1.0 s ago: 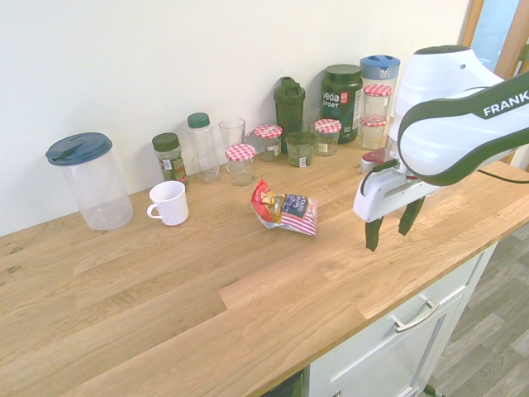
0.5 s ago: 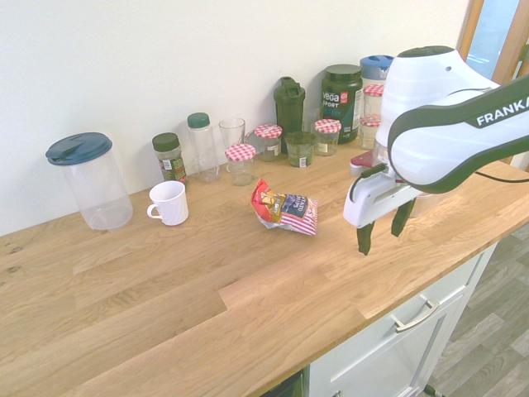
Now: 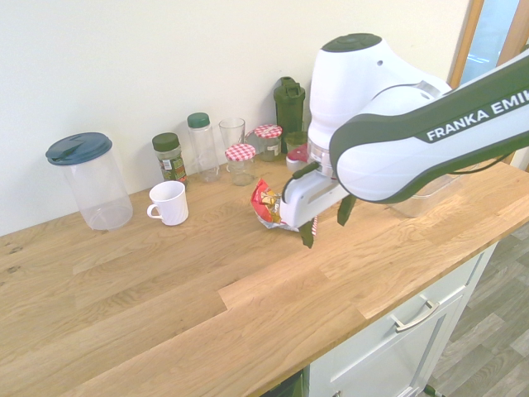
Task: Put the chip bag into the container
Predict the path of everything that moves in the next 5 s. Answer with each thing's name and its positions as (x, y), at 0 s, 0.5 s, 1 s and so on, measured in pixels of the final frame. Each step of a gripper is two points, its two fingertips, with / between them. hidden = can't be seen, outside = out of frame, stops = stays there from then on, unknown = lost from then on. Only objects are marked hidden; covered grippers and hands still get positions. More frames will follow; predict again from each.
red striped potato chip bag: (284, 209) (284, 209) (285, 209) (286, 209) (287, 207) (290, 204) (312, 176) (336, 147) (360, 118) (413, 121) (436, 132)
Franka robot gripper: (309, 247)/(341, 225) (270, 232)/(302, 209) (256, 227)/(284, 207) (262, 223)/(279, 210) (267, 218)/(276, 212) (272, 211)/(277, 208) (301, 172)/(306, 170) (332, 130)/(336, 129) (362, 88)/(367, 88) (422, 90)/(427, 91) (446, 101)/(451, 104)

